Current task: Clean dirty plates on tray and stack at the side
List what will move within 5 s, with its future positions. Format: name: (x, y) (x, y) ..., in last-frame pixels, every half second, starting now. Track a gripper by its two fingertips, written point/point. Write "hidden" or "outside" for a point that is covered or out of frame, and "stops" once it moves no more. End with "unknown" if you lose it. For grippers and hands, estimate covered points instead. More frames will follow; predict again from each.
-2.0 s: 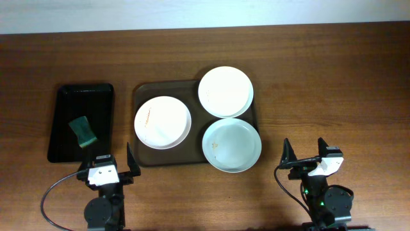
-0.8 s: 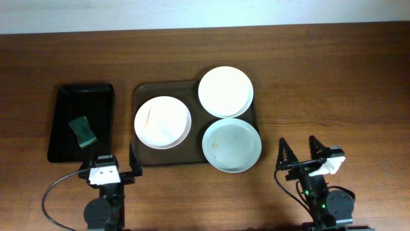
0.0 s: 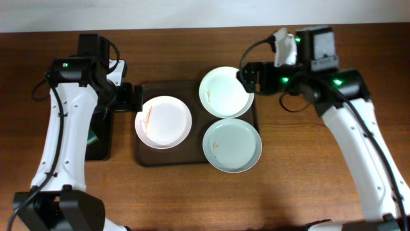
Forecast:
green sponge: (83, 132) (83, 132) (83, 132) (84, 133) (89, 130) (95, 124) (133, 114) (156, 121) (149, 121) (164, 121) (159, 122)
robot's left gripper: (107, 107)/(141, 105) (75, 105)/(108, 96) (87, 113)/(106, 107) (79, 140)/(94, 132) (88, 136)/(88, 136) (97, 120)/(97, 120) (113, 113)/(113, 113) (144, 123)/(144, 123) (155, 125)/(155, 125) (175, 130)/(175, 130) (154, 129)/(154, 129)
robot's right gripper: (238, 75)/(267, 74) (184, 122)/(196, 120) (188, 119)/(188, 119) (188, 120)/(188, 120) (188, 120)/(188, 120) (191, 121)/(192, 121) (191, 121)/(192, 121) (191, 121)/(191, 121) (191, 120)/(192, 120) (192, 119)/(193, 119) (189, 122)/(189, 122)

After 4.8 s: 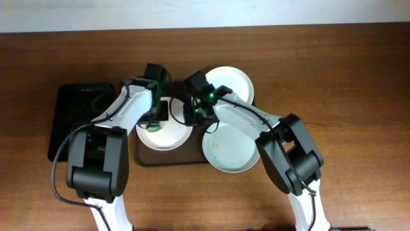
pale pink plate: (164, 123) (165, 123) (164, 120) (169, 122) (187, 126) (195, 107) (196, 93) (262, 97) (324, 107) (320, 109) (319, 110)
light blue plate: (231, 145) (231, 145) (231, 145) (231, 145) (231, 145) (233, 145) (233, 145) (233, 145) (233, 145) (233, 145) (213, 154)
green sponge: (154, 121) (165, 124) (168, 125) (151, 106) (139, 92) (144, 93) stops
robot's left gripper: (154, 121)/(154, 121) (167, 119)/(167, 119) (168, 137)/(168, 137) (138, 111)/(138, 111) (140, 87)/(140, 87) (145, 89)/(145, 89) stops
robot's right gripper: (191, 120)/(191, 120) (190, 121)/(190, 121) (189, 121)/(189, 121) (191, 122)/(191, 122) (217, 112)/(217, 112) (226, 101)/(226, 101) (211, 94)/(211, 94) (272, 80)/(272, 80) (350, 119)/(350, 119) (303, 118)/(312, 126) (253, 154)/(254, 154)

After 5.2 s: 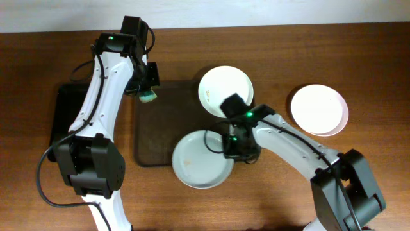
light blue plate: (203, 159) (176, 134) (175, 134) (175, 134) (177, 128) (175, 132) (174, 130) (175, 129) (174, 133) (181, 132) (196, 121)
green sponge: (147, 93) (145, 98) (152, 117) (159, 137) (169, 129) (157, 132) (161, 127) (169, 128) (154, 134) (161, 114) (152, 101)
robot's left gripper: (147, 89)/(147, 89) (146, 94)/(146, 94) (148, 116)/(148, 116) (165, 145)/(165, 145) (160, 123)/(160, 123) (157, 129)/(157, 129) (172, 126)/(172, 126) (172, 139)/(172, 139) (155, 136)/(155, 136) (157, 103)/(157, 103) (153, 103)/(153, 103)
robot's right gripper: (234, 155)/(234, 155) (201, 125)/(210, 125) (201, 129)/(202, 129) (202, 129)/(202, 129) (203, 127)/(203, 127) (202, 128)/(202, 128) (202, 129)/(202, 129) (201, 129)/(202, 129) (201, 129)/(201, 129) (202, 134)/(202, 134) (234, 116)/(234, 116)

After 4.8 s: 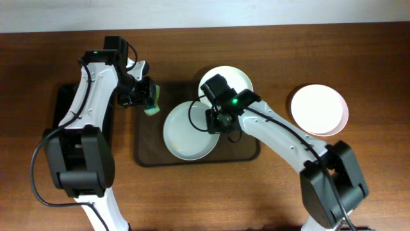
light blue plate: (192, 130) (203, 107) (207, 102) (224, 102) (264, 105) (304, 107) (320, 108) stops
cream white plate: (225, 92) (225, 92) (225, 92) (225, 92) (225, 92) (225, 92) (220, 102) (212, 115) (207, 115) (196, 109) (193, 111)
green sponge: (152, 101) (152, 101) (151, 101) (152, 101) (155, 101) (158, 101) (159, 101) (159, 101) (162, 100) (177, 98) (175, 103)
robot's left gripper: (153, 103)/(153, 103) (153, 103)/(153, 103) (152, 103)/(152, 103) (152, 103)/(152, 103) (152, 103)/(152, 103) (154, 103)/(154, 103) (159, 103)/(159, 103) (159, 103)/(159, 103) (159, 103)/(159, 103) (178, 98)/(178, 98) (186, 89)/(186, 89)
robot's right gripper: (218, 124)/(219, 124) (228, 107)/(228, 107) (228, 98)/(228, 98) (266, 93)/(266, 93) (359, 113)/(359, 113) (307, 89)/(324, 97) (246, 105)/(249, 106) (227, 106)/(243, 108) (230, 110)/(231, 110) (221, 116)/(221, 116) (220, 115)/(221, 115)

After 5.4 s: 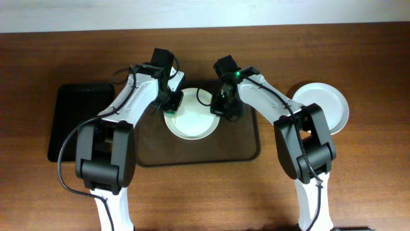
cream white plate: (192, 114) (192, 112) (192, 105) (193, 107) (190, 115) (193, 112) (207, 109) (230, 109) (237, 108) (246, 105) (298, 99)
green sponge: (172, 107) (182, 111) (177, 101) (190, 96) (175, 110) (176, 105) (167, 97) stops
robot's left gripper: (174, 107)/(174, 107) (182, 113)/(182, 113) (177, 101)/(177, 101) (192, 95)/(192, 95) (171, 124)/(171, 124) (184, 109)/(184, 109) (168, 96)/(168, 96) stops
robot's right gripper: (219, 116)/(219, 116) (218, 116)/(219, 116) (217, 116)/(217, 116) (219, 115)/(219, 115) (215, 119)/(215, 119) (219, 116)/(220, 116) (223, 121)/(223, 121) (263, 102)/(263, 102) (259, 95)/(259, 95) (269, 102)/(269, 102) (352, 110)/(352, 110)

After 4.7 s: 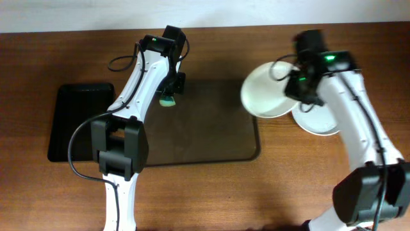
cream white plate: (271, 89) (316, 106) stops
green sponge: (167, 98) (167, 98) (161, 90) (78, 110) (95, 128) stops
robot's left gripper: (170, 95)/(170, 95) (170, 94)/(170, 94) (162, 86)/(162, 86) (79, 107)/(79, 107) (80, 131)/(108, 118) (41, 85)/(76, 69) (41, 86)/(77, 69) (42, 86)/(77, 69) (42, 86)/(77, 69) (39, 84)/(77, 67) (82, 137)/(118, 130)
robot's right gripper: (299, 96)/(300, 96) (341, 122)/(341, 122) (328, 92)/(347, 105) (274, 87)/(298, 94) (274, 91)/(298, 97) (327, 72)/(374, 79) (329, 90)/(377, 91) (297, 132)/(333, 129) (286, 140)/(318, 138) stops

